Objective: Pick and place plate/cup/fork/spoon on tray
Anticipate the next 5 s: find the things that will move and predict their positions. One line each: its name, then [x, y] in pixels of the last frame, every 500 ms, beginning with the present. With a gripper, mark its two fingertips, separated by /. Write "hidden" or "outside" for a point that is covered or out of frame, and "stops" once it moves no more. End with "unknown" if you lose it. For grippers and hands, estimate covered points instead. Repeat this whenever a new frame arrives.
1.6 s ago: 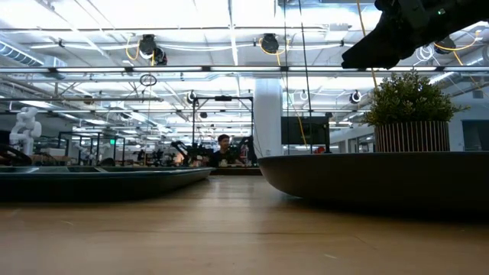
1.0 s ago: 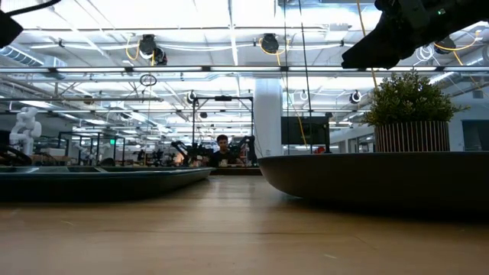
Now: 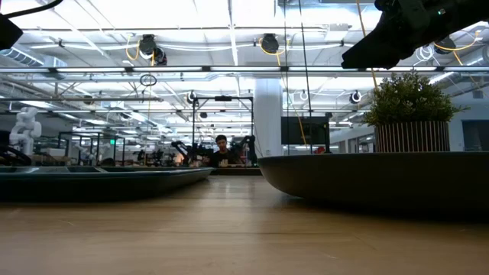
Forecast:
dark round plate: [397, 182] [397, 182] [397, 182] [397, 182] [397, 182] [397, 182] [397, 182] [397, 182] [397, 182] [397, 182] [410, 181]
robot's left gripper: outside outside outside outside outside outside outside outside [161, 15]/[171, 16] stops
robot's right gripper: [344, 55]/[343, 62] [344, 55]/[343, 62] [344, 55]/[343, 62] [342, 52]/[342, 60] [315, 72]/[314, 77] [295, 58]/[294, 60] [344, 120]/[339, 122] [365, 139]/[359, 141] [372, 144]/[368, 146] [388, 169]/[381, 168] [401, 181]/[400, 182]

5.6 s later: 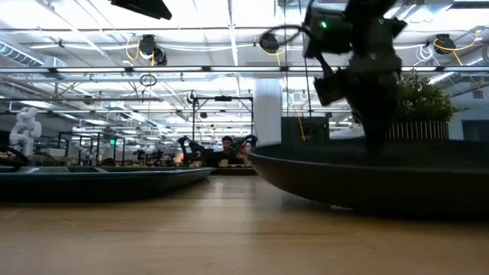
dark round plate: [388, 176] [299, 128] [225, 119] [176, 125] [147, 125] [129, 122] [119, 127] [113, 143] [112, 151] [99, 157] [84, 163]
robot's left gripper: [162, 17]/[172, 17] [163, 17]/[172, 18] [163, 17]/[171, 18] [163, 14]/[169, 13] [162, 12]/[168, 12] [163, 14]/[168, 12] [161, 10]/[165, 7] [161, 10]/[165, 7] [156, 14]/[159, 10] [151, 21]/[153, 19] [149, 23]/[152, 21]
robot's right gripper: [372, 154]/[372, 154] [316, 124]/[316, 124] [261, 126]/[261, 126] [227, 139]/[227, 139] [211, 136]/[211, 136] [189, 129]/[189, 129] [186, 147]/[186, 147] [188, 156]/[188, 156] [189, 169]/[189, 169] [181, 163]/[186, 168] [162, 143]/[172, 155]

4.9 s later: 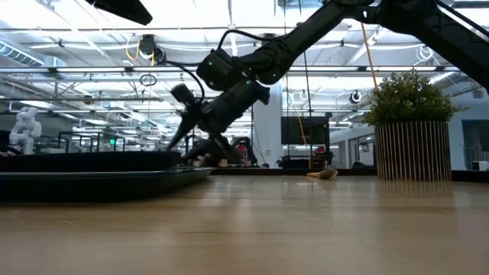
dark round plate: [86, 163] [78, 164] [78, 164] [78, 164] [78, 164] [78, 164] [79, 164] [96, 165] [142, 166] [157, 166] [172, 166]
dark green tray: [65, 183] [65, 183] [65, 183] [65, 183] [65, 183] [65, 183] [66, 183] [81, 183] [119, 183] [140, 183] [165, 183]
textured amber cup: hidden hidden hidden hidden hidden hidden hidden [0, 131] [26, 135] [48, 138] [72, 140]
robot's left gripper: [149, 23]/[152, 21] [149, 23]/[152, 21] [148, 21]/[151, 18] [149, 19]/[150, 19] [147, 24]/[149, 24] [139, 31]/[142, 32] stops
robot's right gripper: [166, 148]/[176, 159] [171, 135]/[180, 148] [212, 105]/[215, 106] [232, 146]/[221, 141] [208, 166]/[198, 157] [215, 175]/[204, 166] [212, 179]/[202, 170] [236, 184]/[227, 176] [265, 180]/[257, 174] [273, 183]/[267, 178] [285, 187]/[281, 182]

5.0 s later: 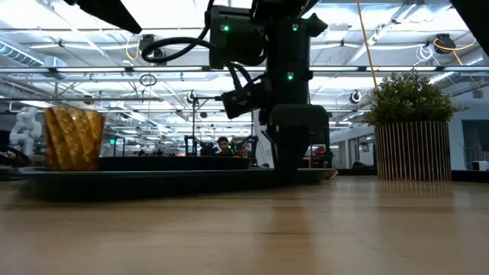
dark round plate: [173, 166] [199, 166] [220, 165] [232, 165] [236, 164] [238, 164] stops
dark green tray: [167, 183] [194, 183] [220, 183] [240, 184] [245, 185] [247, 186] stops
textured amber cup: [73, 141] [115, 143] [146, 144] [165, 145] [168, 145] stops
robot's left gripper: [139, 32]/[141, 32] [139, 32]/[141, 32] [141, 29]/[143, 31] [141, 30]/[143, 31] [136, 32]/[138, 30] [122, 44]/[121, 42] stops
robot's right gripper: [286, 187]/[283, 182] [302, 193]/[301, 188] [299, 197]/[307, 196] [288, 196]/[302, 199] [300, 200]/[308, 199] [316, 204]/[318, 201] [317, 204]/[315, 200] [315, 204]/[309, 198] [325, 207]/[313, 199] [331, 207]/[317, 199] [340, 207]/[326, 201]

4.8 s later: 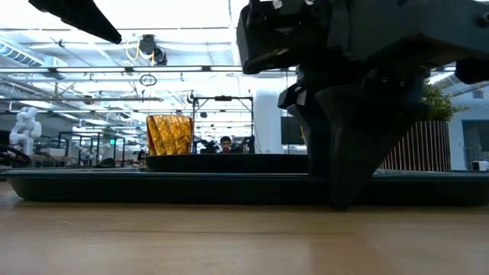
robot's right gripper: [337, 208]/[323, 200] [340, 207]/[327, 201] [340, 207]/[327, 200] [337, 206]/[323, 199] [339, 194]/[327, 190] [339, 148]/[329, 148] [258, 120]/[257, 121] [246, 131]/[245, 133] [259, 161]/[257, 160] [253, 163]/[252, 162] [248, 159]/[248, 159]

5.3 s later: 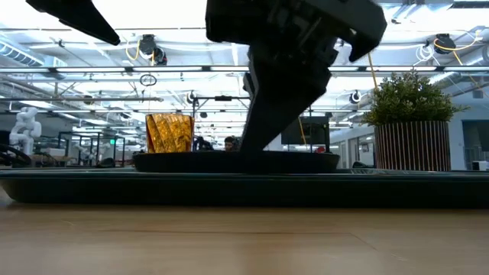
dark round plate: [236, 163] [224, 159] [218, 157] [219, 157] [219, 159] [219, 161] stops
robot's left gripper: [120, 44]/[118, 41] [120, 44]/[118, 41] [120, 44]/[118, 41] [120, 44]/[118, 41] [120, 44]/[118, 41] [119, 44]/[117, 41] [118, 45]/[116, 42] [121, 42]/[120, 39] [121, 43]/[114, 46] [123, 8]/[117, 9] outside
robot's right gripper: [240, 155]/[240, 155] [230, 147]/[230, 147] [230, 143]/[230, 143] [232, 143]/[232, 143] [228, 143]/[228, 143] [225, 139]/[224, 142] [257, 67]/[258, 72] [292, 108]/[297, 108] [301, 137]/[306, 137] [310, 145]/[315, 145] [317, 166]/[322, 165]

